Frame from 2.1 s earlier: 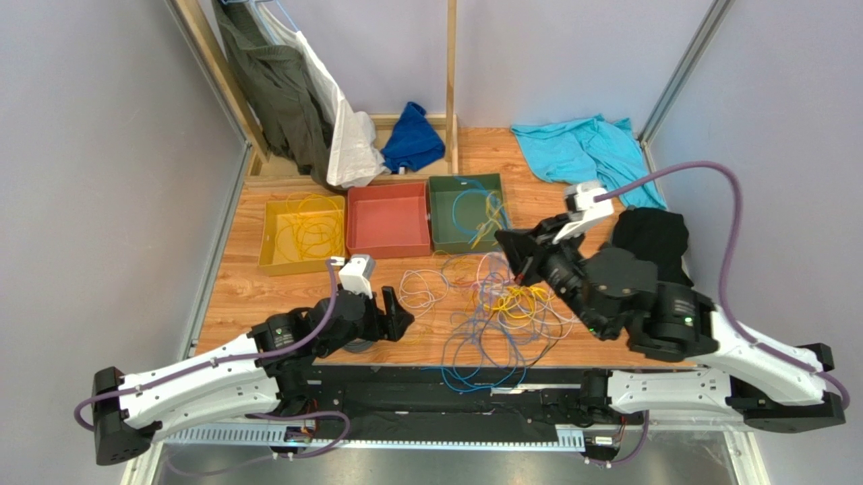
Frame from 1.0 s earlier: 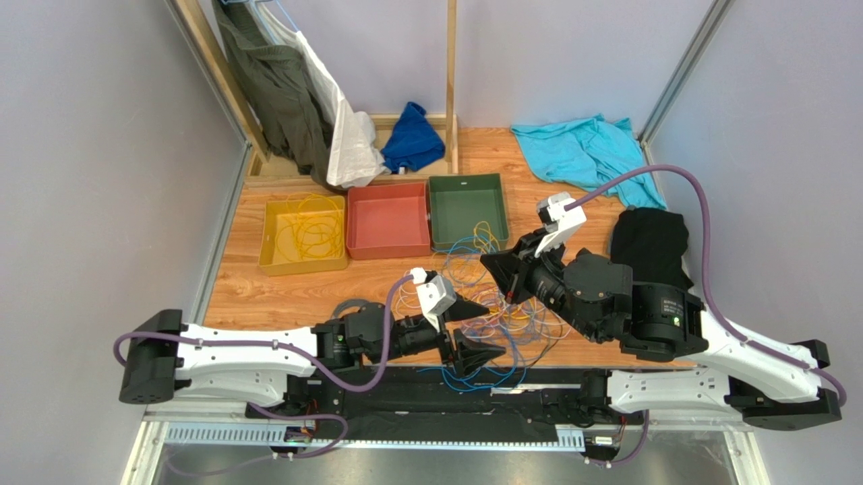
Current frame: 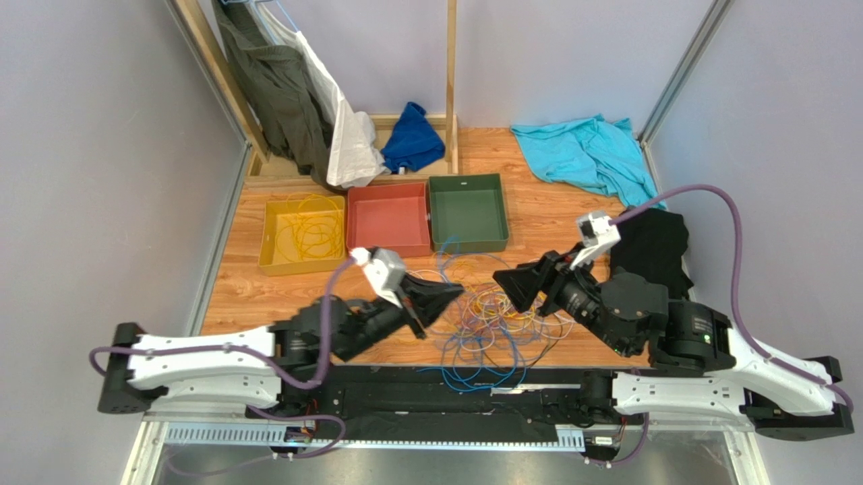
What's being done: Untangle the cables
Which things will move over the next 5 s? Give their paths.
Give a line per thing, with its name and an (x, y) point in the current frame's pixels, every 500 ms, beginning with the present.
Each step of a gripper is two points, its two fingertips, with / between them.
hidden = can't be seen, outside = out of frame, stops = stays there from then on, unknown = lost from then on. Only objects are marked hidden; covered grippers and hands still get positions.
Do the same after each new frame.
blue cable: (458, 283) (405, 290) (377, 190) (385, 204) (393, 205) (386, 213) (383, 222) stops
blue cable: (475, 323) (461, 321) (458, 321) (458, 321) (458, 321) (458, 321) (458, 321) (458, 321) (458, 321) (458, 319) (445, 297)
thin yellow cable: (479, 307) (465, 302) stops
long white cable: (529, 317) (539, 299) stops
robot's left gripper: (464, 288)/(464, 288) (407, 234)/(407, 234) (373, 137)/(373, 137) (397, 157)/(397, 157) (390, 136)/(390, 136) (397, 154)/(397, 154) (400, 198)/(400, 198) (373, 195)/(407, 194) (422, 322)/(448, 332) (435, 327)/(437, 327) (426, 294)/(426, 294)
robot's right gripper: (496, 271)/(517, 265) (490, 301)/(509, 294) (480, 314)/(497, 305) (506, 315)/(522, 307) (528, 312)/(542, 305) (523, 313)/(538, 306) (523, 312)/(538, 306) (522, 312)/(537, 305) (513, 315)/(529, 309) (506, 320)/(522, 314) (506, 319)/(521, 314)

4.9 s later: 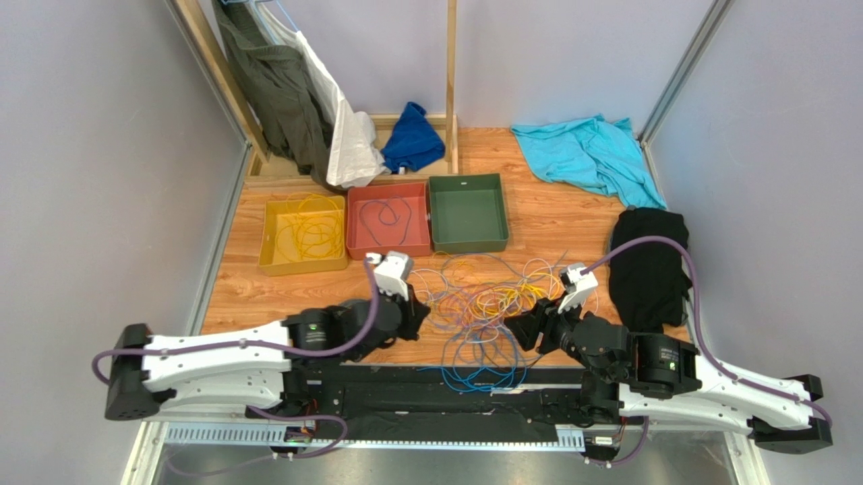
blue cable: (452, 310) (401, 212) (382, 173) (381, 162) (386, 180) (380, 193) (386, 216) stops
thin yellow cable: (462, 302) (445, 306) (443, 313) stops
robot's left gripper: (428, 307)/(428, 307) (372, 194)/(372, 194) (330, 127)/(330, 127) (354, 108)/(354, 108) (357, 131)/(357, 131) (339, 136)/(339, 136) (371, 192)/(371, 192) (355, 208)/(389, 205) (443, 345)/(468, 364) (474, 361)/(501, 384) (491, 379)/(498, 386)

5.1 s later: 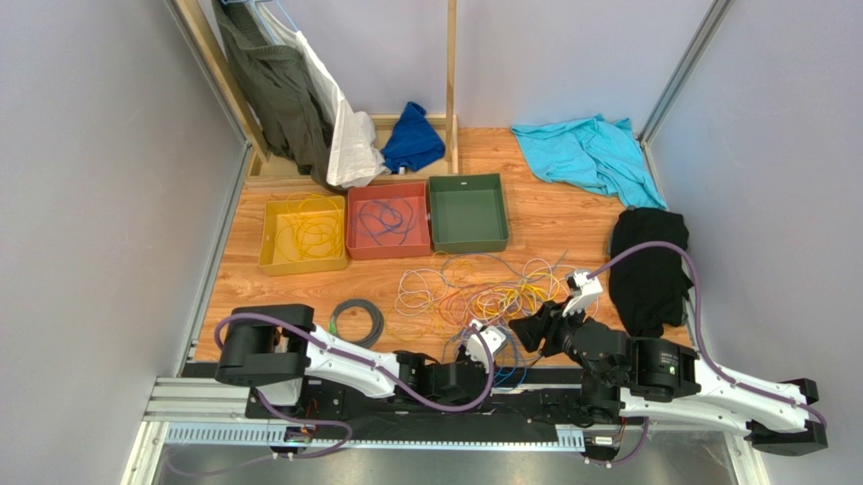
blue cable: (483, 353) (440, 297) (320, 191) (352, 169) (379, 204) (385, 217) stops
blue cable: (488, 356) (483, 353) (468, 345) (468, 345) (468, 345) (468, 345) (468, 345) (468, 345) (468, 345) (465, 334) (436, 250)
thin yellow cable: (442, 315) (434, 313) (405, 313) (394, 337) stops
robot's left gripper: (494, 381)/(494, 381) (408, 249)/(408, 249) (340, 128)/(340, 128) (358, 101)/(358, 101) (382, 146)/(382, 146) (380, 180)/(396, 181) (366, 192)/(400, 193) (448, 328)/(470, 348) (480, 351)/(496, 368) (486, 358)/(486, 358) (394, 227)/(394, 227)

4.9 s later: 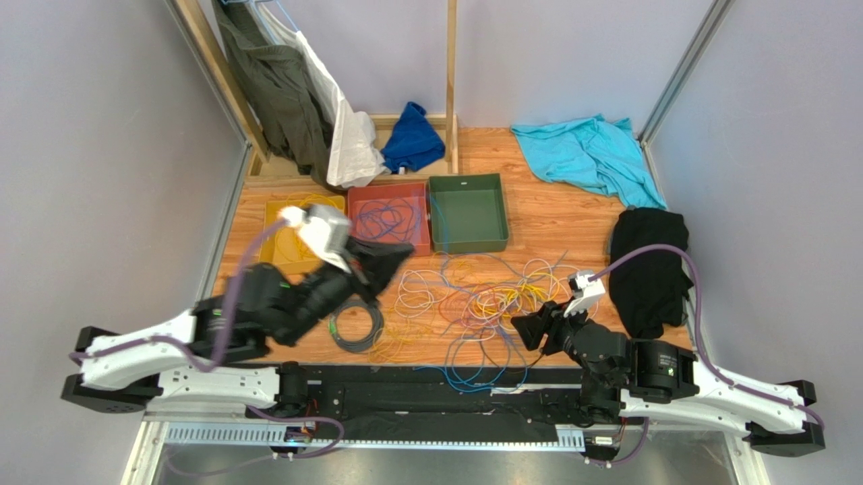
blue cable: (442, 256) (388, 203) (384, 216) stops
blue cable: (475, 366) (475, 366) (475, 366) (475, 366) (475, 366) (475, 366) (475, 366) (475, 366) (474, 366) (468, 359) (437, 322)
robot's left gripper: (419, 248)/(419, 248) (354, 157)/(354, 157) (380, 181)/(380, 181) (393, 180)/(393, 180) (383, 197)/(406, 198) (402, 225)/(437, 231) (428, 340)/(454, 357) (467, 364)/(493, 385) (479, 376)/(485, 380) (456, 317)/(456, 317) (379, 203)/(379, 203)
robot's right gripper: (513, 319)/(529, 315) (511, 318)/(526, 314) (514, 316)/(529, 312) (509, 316)/(526, 311) (502, 317)/(519, 311) (494, 317)/(527, 308) (489, 317)/(521, 312) (497, 313)/(529, 310) (500, 312)/(530, 309) stops

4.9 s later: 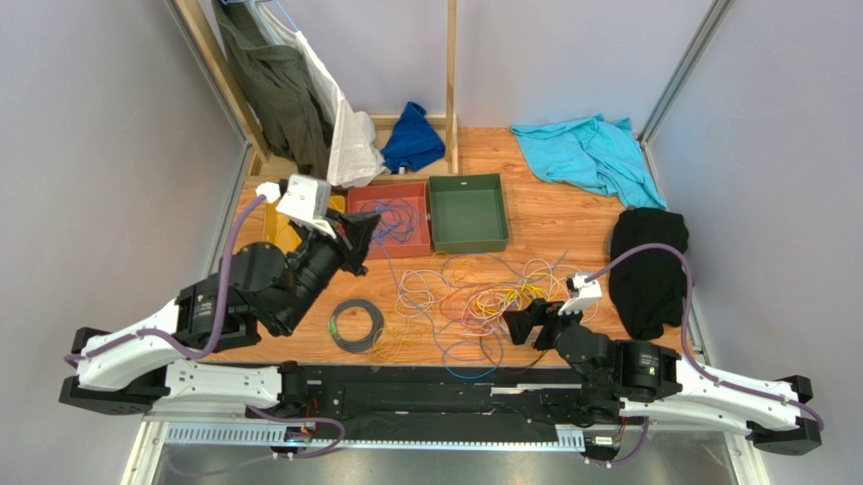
blue cable: (440, 326) (418, 293) (402, 263) (401, 267) (395, 272) (398, 267) (393, 233) (387, 172) (398, 168) (392, 197) (389, 218)
robot's left gripper: (383, 214)/(383, 214) (386, 127)/(386, 127) (371, 85)/(371, 85) (372, 111)/(372, 111) (364, 125)/(364, 125) (345, 144)/(345, 144) (345, 198)/(345, 198) (364, 209)/(364, 209) (361, 187)/(361, 187) (369, 177)/(369, 177) (383, 197)/(383, 197)
robot's right gripper: (505, 313)/(534, 311) (500, 319)/(528, 313) (462, 327)/(489, 312) (446, 326)/(474, 308) (421, 311)/(449, 295) (434, 279)/(434, 279) (433, 176)/(433, 176) (417, 107)/(417, 107) (419, 81)/(419, 81) (402, 111)/(402, 111) (406, 187)/(406, 187)

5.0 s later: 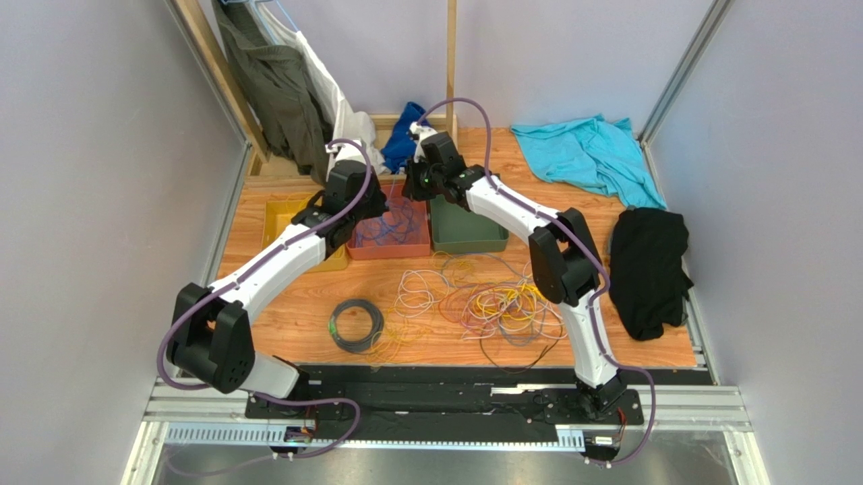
thin yellow cable: (394, 338) (394, 338) (394, 338) (394, 338) (394, 338) (394, 338) (394, 338) (394, 338) (394, 338) (409, 313) (434, 273)
robot's left gripper: (384, 197)/(384, 197) (385, 197)/(385, 197) (384, 168)/(384, 168) (385, 189)/(385, 189) (375, 207)/(406, 202) (415, 252)/(443, 257) (412, 317)/(435, 322) (391, 332)/(414, 331) (394, 338)/(416, 337) (420, 327)/(420, 327) (441, 278)/(441, 278)
robot's right gripper: (405, 190)/(405, 190) (407, 220)/(431, 216) (427, 259)/(450, 255) (436, 255)/(458, 251) (441, 259)/(463, 255) (458, 271)/(478, 268) (485, 303)/(503, 300) (465, 320)/(482, 313) (471, 315)/(488, 309) (478, 314)/(494, 309) (489, 309)/(504, 303)

